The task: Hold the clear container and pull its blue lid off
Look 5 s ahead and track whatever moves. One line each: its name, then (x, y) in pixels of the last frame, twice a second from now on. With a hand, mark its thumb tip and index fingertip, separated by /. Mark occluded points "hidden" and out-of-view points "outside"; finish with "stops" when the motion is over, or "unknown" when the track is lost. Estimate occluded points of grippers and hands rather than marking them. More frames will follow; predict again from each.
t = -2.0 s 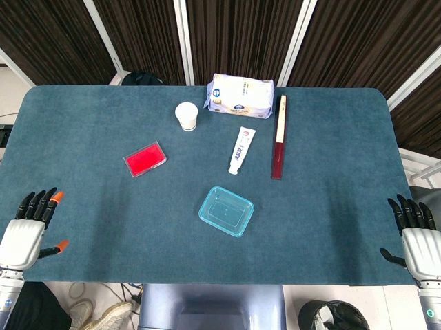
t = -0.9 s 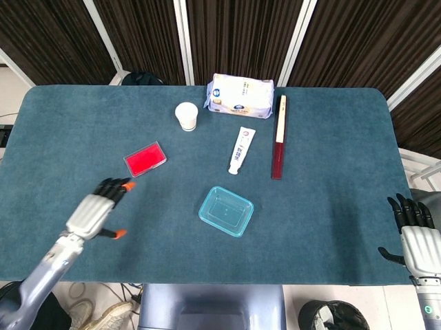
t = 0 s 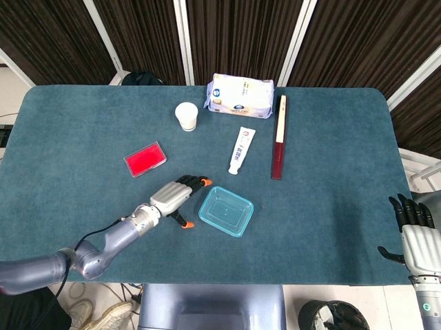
blue plastic lid: (226, 211) (226, 211) (228, 210) (230, 211) (230, 211) (232, 214) (235, 218) (238, 218) (241, 218) (243, 221) (246, 223)
clear plastic container: (226, 212) (226, 212) (228, 211) (230, 212) (230, 212) (232, 215) (235, 219) (238, 220) (240, 220) (243, 222) (245, 224)
left robot hand: (193, 225)/(211, 182) (206, 226)/(223, 184) (210, 222)/(227, 179) (213, 222)/(230, 182) (212, 221)/(230, 182) (214, 225)/(232, 185) (218, 229)/(235, 189) (221, 230)/(237, 191) (224, 231)/(240, 191) (226, 233)/(242, 193) (229, 235)/(244, 196)
right robot hand: (378, 247)/(389, 197) (378, 247)/(391, 197) (377, 248)/(389, 198) (375, 250)/(386, 199) (368, 251)/(376, 200) (343, 251)/(347, 201) (308, 254)/(310, 205) (284, 257)/(286, 209) (270, 258)/(274, 210) (261, 254)/(266, 206) (260, 251)/(267, 203)

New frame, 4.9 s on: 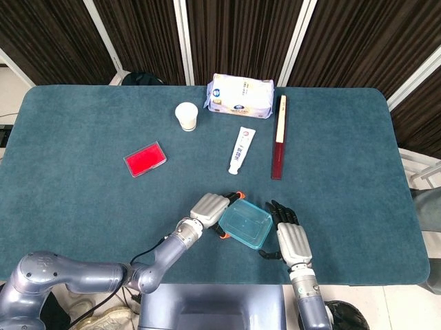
right robot hand: (260, 251)/(267, 203) (259, 252)/(267, 204) (257, 252)/(265, 205) (257, 251)/(265, 203) (256, 250)/(265, 201) (256, 247)/(266, 198) (254, 246)/(267, 197) (253, 243)/(264, 193) (262, 242)/(268, 189) (266, 240)/(272, 187) (264, 231)/(267, 204)

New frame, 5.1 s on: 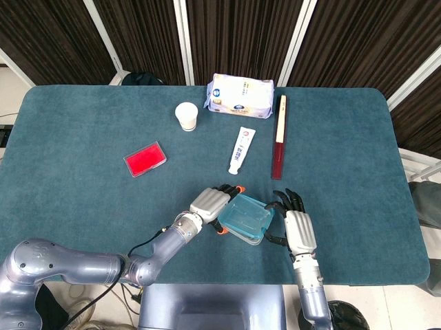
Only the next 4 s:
blue plastic lid: (247, 216) (248, 209) (246, 207) (249, 202) (269, 189) (300, 176) (324, 184) (315, 209) (315, 209)
clear plastic container: (244, 221) (243, 219) (240, 221) (235, 226) (230, 232) stops
left robot hand: (227, 230)/(244, 189) (225, 228)/(242, 186) (222, 220)/(238, 176) (220, 208)/(235, 161) (212, 204)/(225, 155) (191, 207)/(201, 155) (156, 215)/(160, 163) (131, 231)/(133, 179) (79, 241)/(78, 192)
right robot hand: (263, 230)/(265, 208) (268, 225)/(267, 216) (266, 220)/(264, 213) (264, 211)/(262, 205) (277, 195)/(276, 190) (311, 182)/(313, 171) (347, 189)/(365, 151) (352, 210)/(369, 166) (380, 256)/(387, 204)

